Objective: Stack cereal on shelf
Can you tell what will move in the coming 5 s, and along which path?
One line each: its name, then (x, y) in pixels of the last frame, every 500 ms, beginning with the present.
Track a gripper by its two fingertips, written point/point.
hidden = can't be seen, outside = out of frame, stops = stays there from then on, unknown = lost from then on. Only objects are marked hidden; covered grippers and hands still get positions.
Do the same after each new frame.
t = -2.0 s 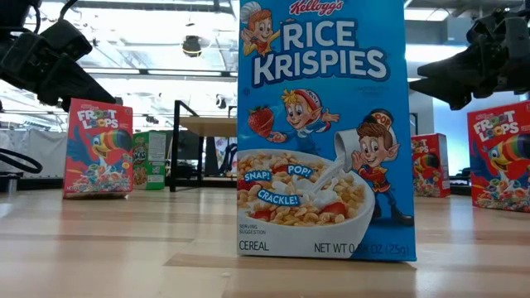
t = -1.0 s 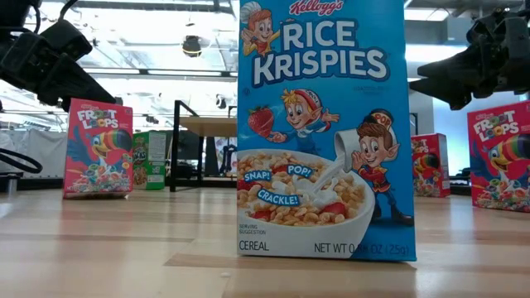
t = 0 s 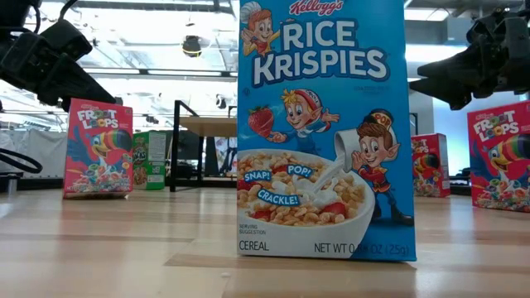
robot's left gripper: (123, 110)/(114, 102) (130, 94)/(122, 82) (137, 61)/(130, 38) (137, 61)/(130, 38) (137, 61)/(130, 38) (136, 58)/(128, 34) (136, 57)/(127, 33) (136, 60)/(127, 36) stops
robot's right gripper: (416, 87)/(408, 100) (415, 75)/(407, 91) (421, 28)/(412, 51) (421, 29)/(412, 51) (424, 21)/(410, 54) outside outside outside/(419, 15) outside/(426, 11) (451, 14)/(474, 52) (481, 49)/(503, 73)

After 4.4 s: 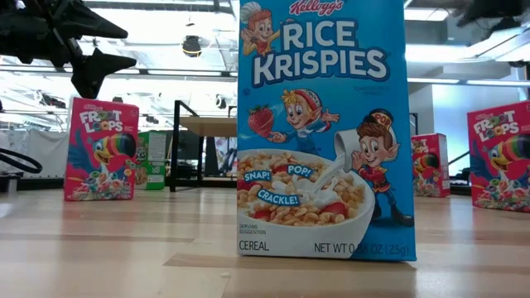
robot's right gripper: outside/(460, 38) (466, 40)/(492, 69) (522, 51)/outside outside (507, 105)/outside (491, 113)/outside (499, 130)/outside (507, 137)/outside (514, 138)/outside stops

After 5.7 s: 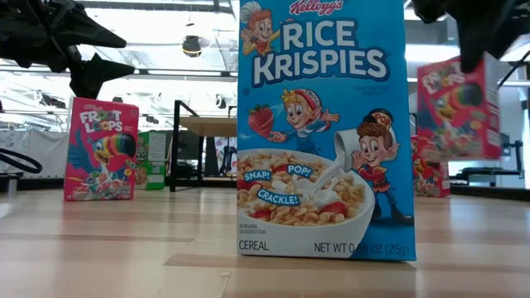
red Froot Loops cereal box: (458, 108) (402, 84) hidden hidden hidden hidden hidden hidden hidden hidden hidden
robot's right gripper: (463, 86)/(477, 95) (401, 61)/(410, 73) (368, 42)/(373, 53) (360, 48)/(360, 52) (354, 72)/(352, 74) (352, 71)/(350, 74) (356, 73)/(354, 76) (356, 74)/(355, 76) (355, 75)/(354, 76) (361, 72)/(360, 73) (368, 50)/(371, 57)

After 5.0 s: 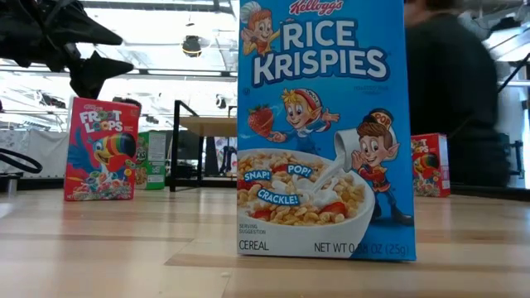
robot's right gripper: (368, 50)/(371, 57) (367, 73)/(367, 79) (360, 94)/(365, 100) (353, 106)/(360, 108) (350, 118)/(358, 119) (346, 117)/(357, 118) (338, 108)/(348, 111) (333, 101)/(344, 105) (332, 99)/(344, 106) (318, 108)/(331, 113) (313, 107)/(327, 112)

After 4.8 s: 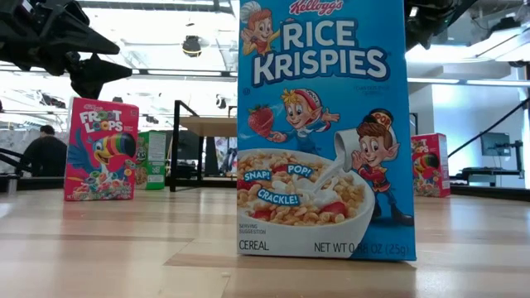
robot's right gripper: (315, 112)/(329, 117) (318, 93)/(330, 99) (335, 109)/(346, 112) (338, 112)/(350, 114) (335, 116)/(349, 117) (331, 108)/(345, 111) (327, 104)/(341, 109) (326, 100)/(341, 106) (323, 97)/(339, 105) (316, 112)/(333, 119) (317, 112)/(334, 119)

